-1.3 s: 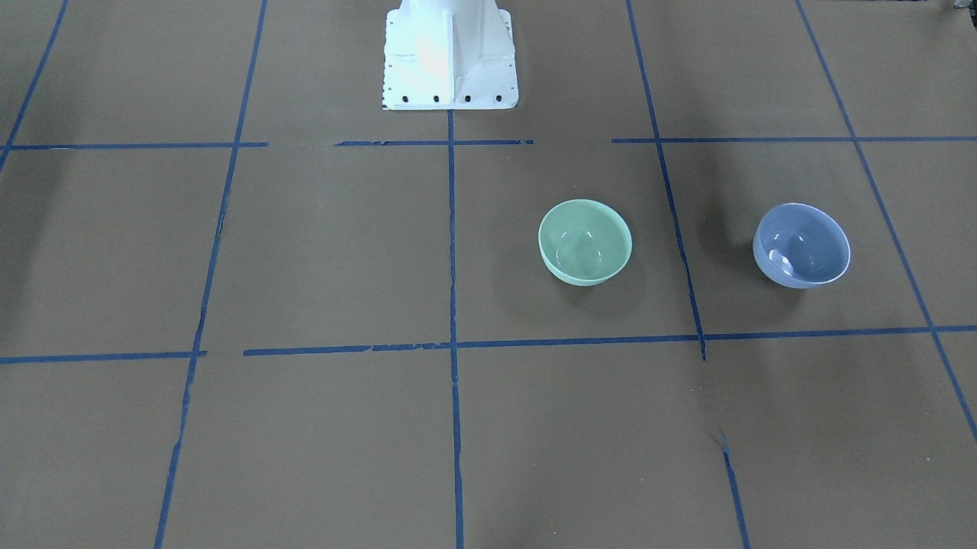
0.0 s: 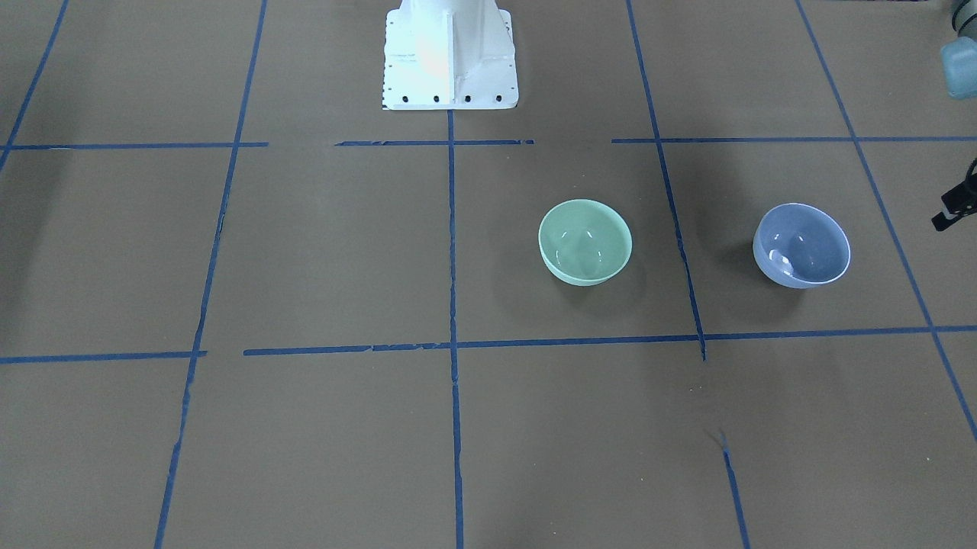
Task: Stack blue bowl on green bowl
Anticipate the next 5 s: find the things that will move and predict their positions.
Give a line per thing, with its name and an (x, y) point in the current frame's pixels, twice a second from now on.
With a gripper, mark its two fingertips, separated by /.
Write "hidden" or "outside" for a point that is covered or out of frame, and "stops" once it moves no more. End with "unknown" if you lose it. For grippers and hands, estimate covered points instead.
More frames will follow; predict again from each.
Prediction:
blue bowl: (801, 246) (801, 246) (801, 245) (802, 228) (803, 212) (801, 187) (798, 156) (717, 164) (632, 190) (601, 207) (593, 219)
robot's left gripper: outside/(939, 225) (889, 234)/(843, 235) (852, 238)/(808, 238) (832, 241)/(811, 240) (825, 225)/(823, 225) (878, 186)/(875, 186) (893, 146)/(889, 146) (742, 159)/(740, 159) (655, 196)/(653, 196) (632, 207)/(629, 207) (632, 214)/(630, 214)

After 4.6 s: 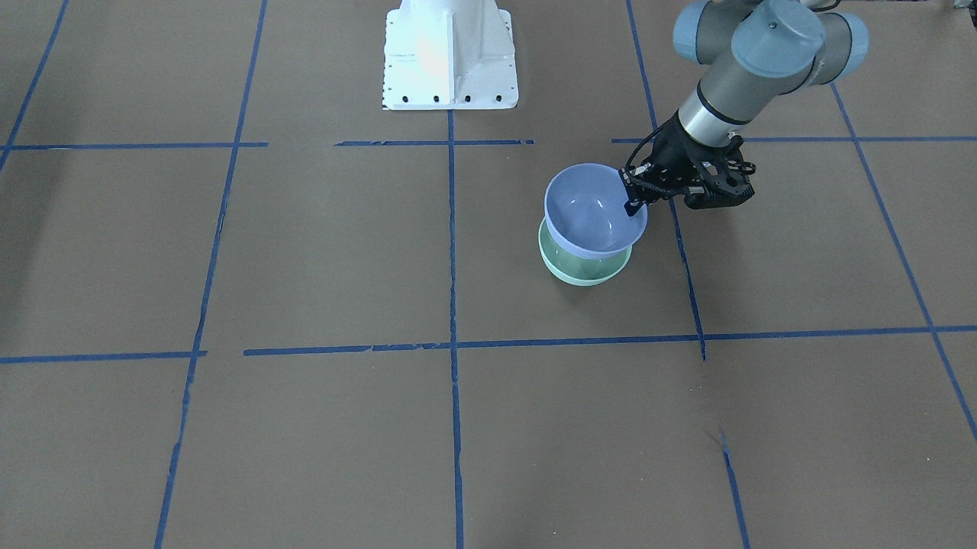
blue bowl: (595, 210) (592, 221) (589, 232) stops
robot's left gripper: (632, 209)/(629, 209) (632, 215)/(630, 215) (636, 219)/(629, 220) (655, 217)/(617, 217) (745, 232)/(689, 221) (941, 242)/(870, 224) outside outside stops

